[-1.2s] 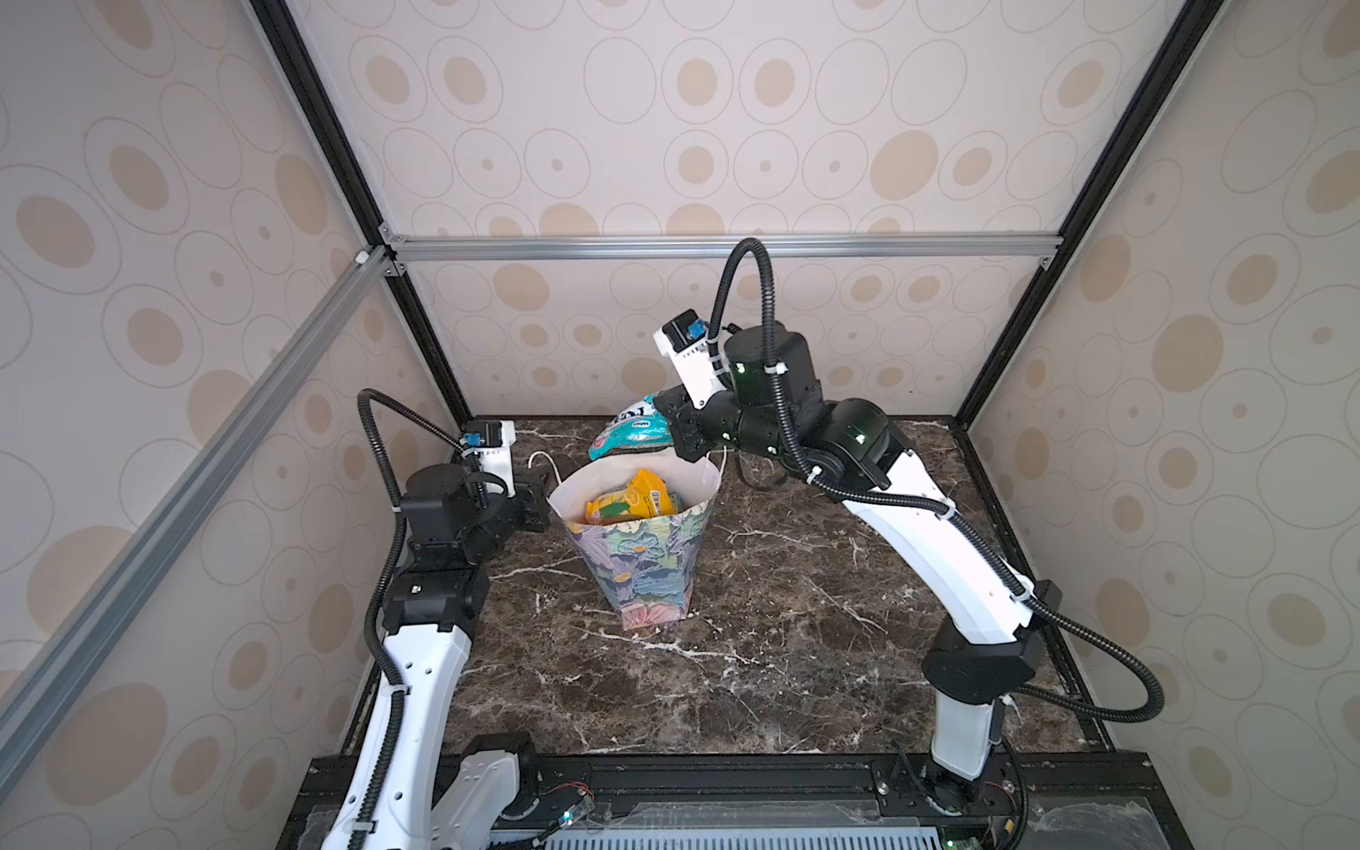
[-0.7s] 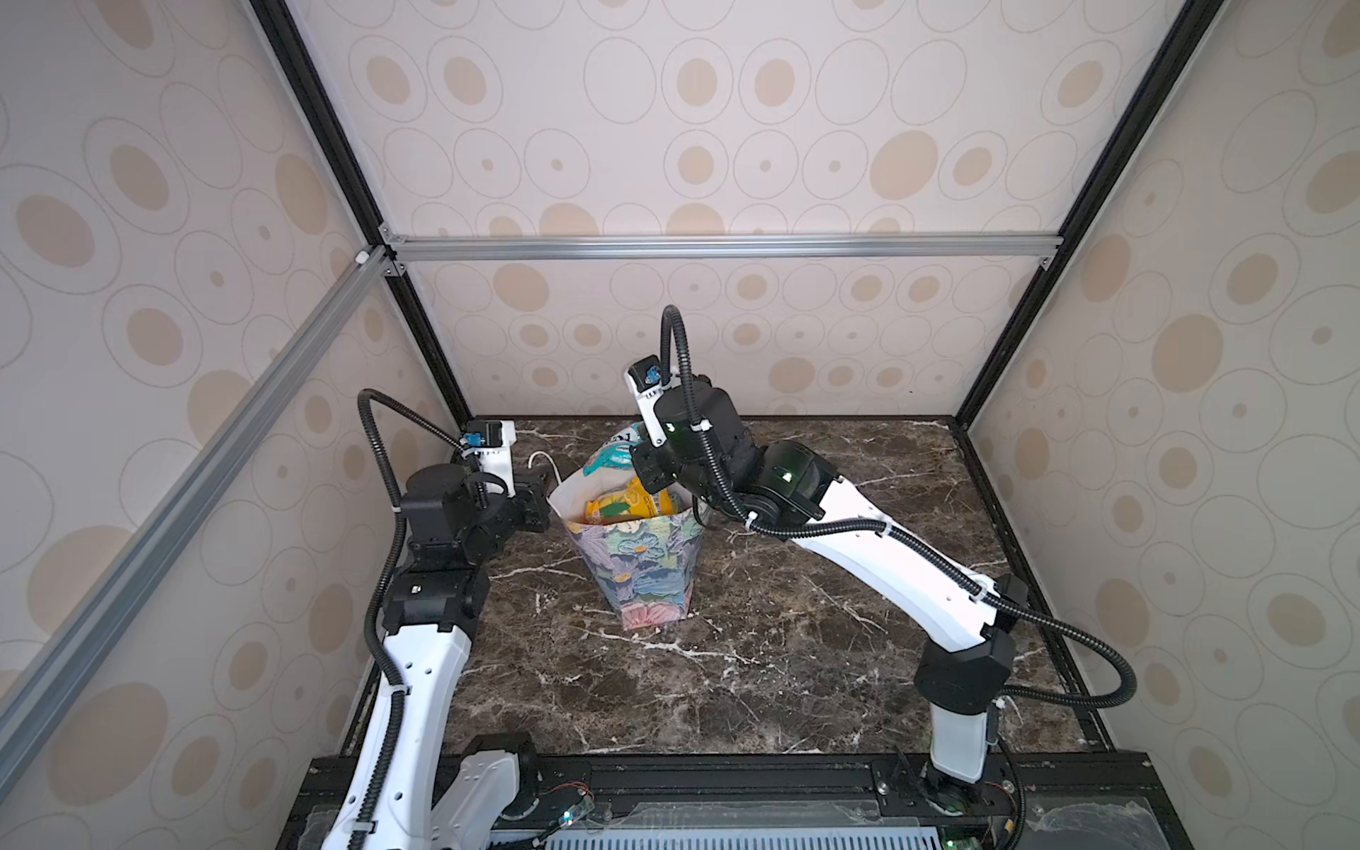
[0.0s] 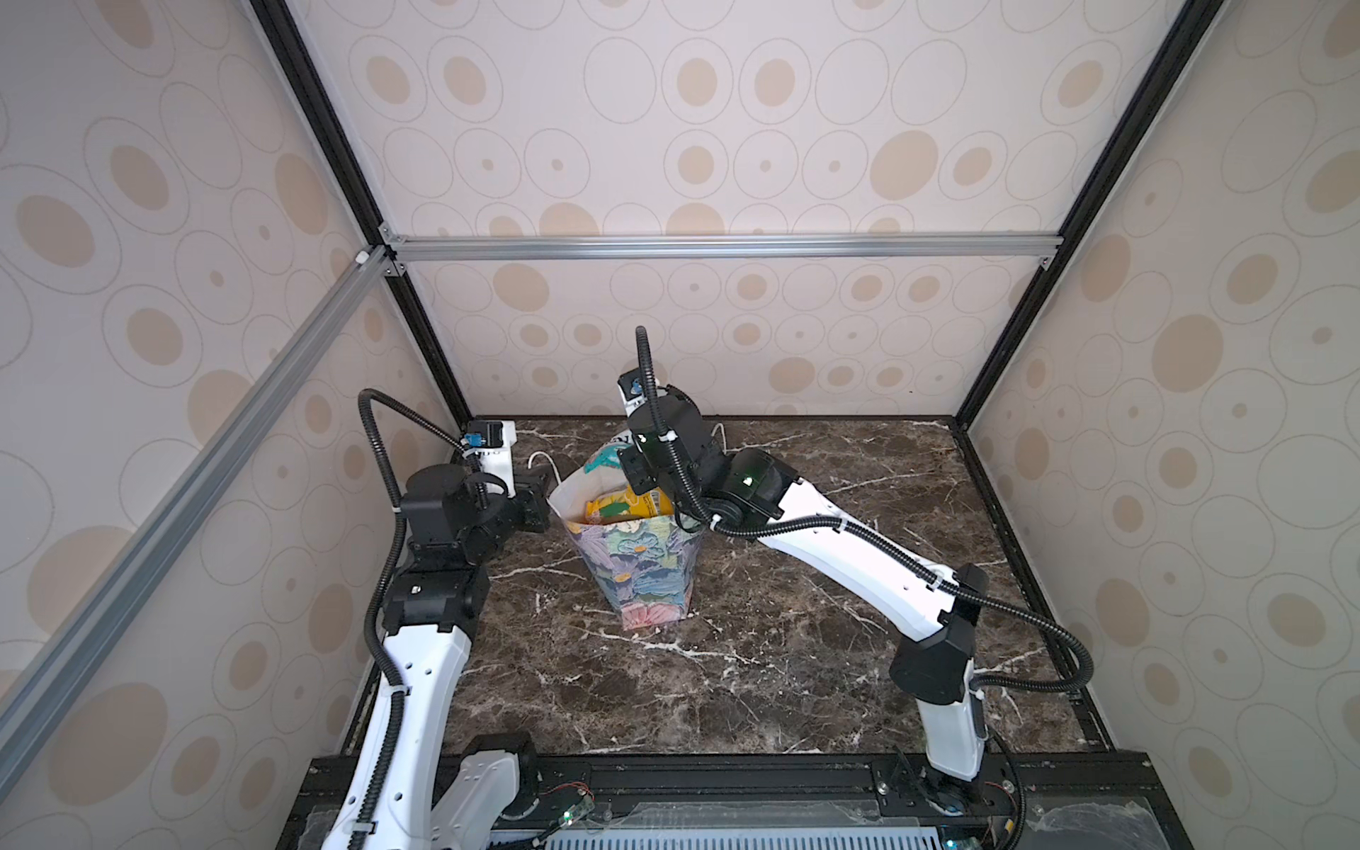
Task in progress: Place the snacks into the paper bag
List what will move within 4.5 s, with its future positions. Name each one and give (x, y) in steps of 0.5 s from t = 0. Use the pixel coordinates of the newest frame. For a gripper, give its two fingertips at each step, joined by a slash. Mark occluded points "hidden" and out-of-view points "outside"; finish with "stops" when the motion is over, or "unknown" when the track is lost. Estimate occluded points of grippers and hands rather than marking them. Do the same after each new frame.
teal snack packet: (623, 465) (640, 473) (647, 479) (644, 485) (640, 491) (653, 487) stops
left gripper: (552, 506)/(552, 510) (552, 506)/(552, 510) (552, 506)/(552, 510) (552, 505)/(552, 510) (552, 501)/(553, 509) (543, 455)/(554, 490) (494, 486)/(513, 513) (510, 552)/(526, 565) (537, 552)/(550, 576) (565, 548)/(576, 574)
right gripper: (623, 457)/(629, 465) (628, 460)/(635, 467) (638, 471)/(644, 476) (643, 487)/(650, 492) (642, 502)/(651, 507) (649, 483)/(672, 500) (803, 500)/(814, 530) (891, 544)/(891, 572) (867, 540)/(867, 567) (860, 541)/(860, 569)

